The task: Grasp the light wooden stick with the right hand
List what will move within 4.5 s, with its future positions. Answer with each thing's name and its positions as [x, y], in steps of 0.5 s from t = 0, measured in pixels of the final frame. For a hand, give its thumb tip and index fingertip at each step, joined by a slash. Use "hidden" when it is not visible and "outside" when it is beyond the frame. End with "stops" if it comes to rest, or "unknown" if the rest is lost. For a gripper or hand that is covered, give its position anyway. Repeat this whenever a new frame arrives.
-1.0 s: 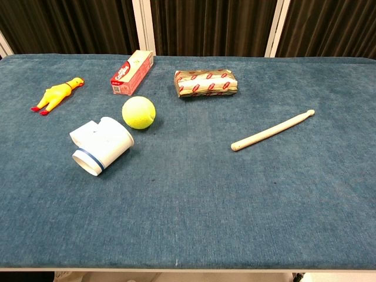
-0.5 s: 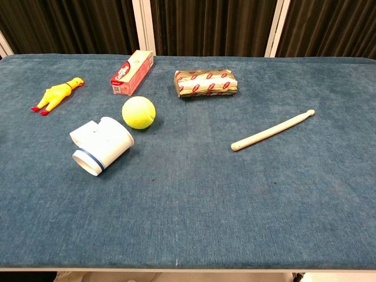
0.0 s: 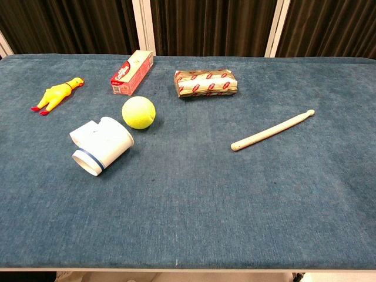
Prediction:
light wooden drumstick: [272, 131] [272, 131] [272, 131] [272, 131] [272, 131] [271, 130] [269, 129] [267, 130] [263, 124] [256, 107]
right robot hand: outside [306, 129]/[286, 108] [283, 134]/[273, 120] [281, 129]/[276, 123] [279, 132]/[272, 125] [275, 132]/[269, 126] [271, 133]/[265, 127] [266, 133]/[261, 127] [260, 128]/[256, 122] [252, 112]/[248, 105]

